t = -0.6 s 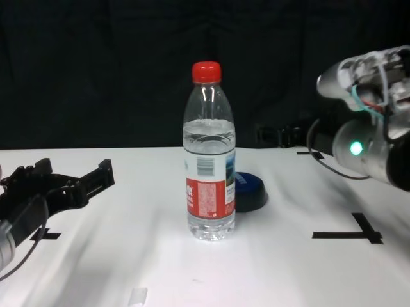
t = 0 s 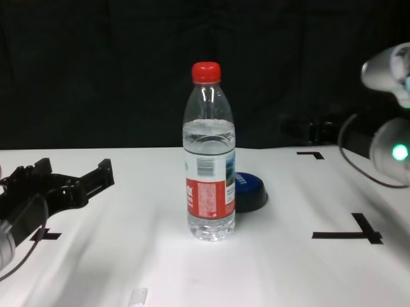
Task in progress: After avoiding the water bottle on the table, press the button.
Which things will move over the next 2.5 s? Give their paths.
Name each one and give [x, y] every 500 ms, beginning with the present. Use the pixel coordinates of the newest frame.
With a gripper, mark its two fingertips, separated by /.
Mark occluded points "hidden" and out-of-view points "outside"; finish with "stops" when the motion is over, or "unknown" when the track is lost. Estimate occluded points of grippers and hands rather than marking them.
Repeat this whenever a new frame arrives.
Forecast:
right gripper: [283, 127]/[309, 123] [292, 149]/[351, 140] [281, 180]/[340, 168] [272, 204]/[331, 190] stops

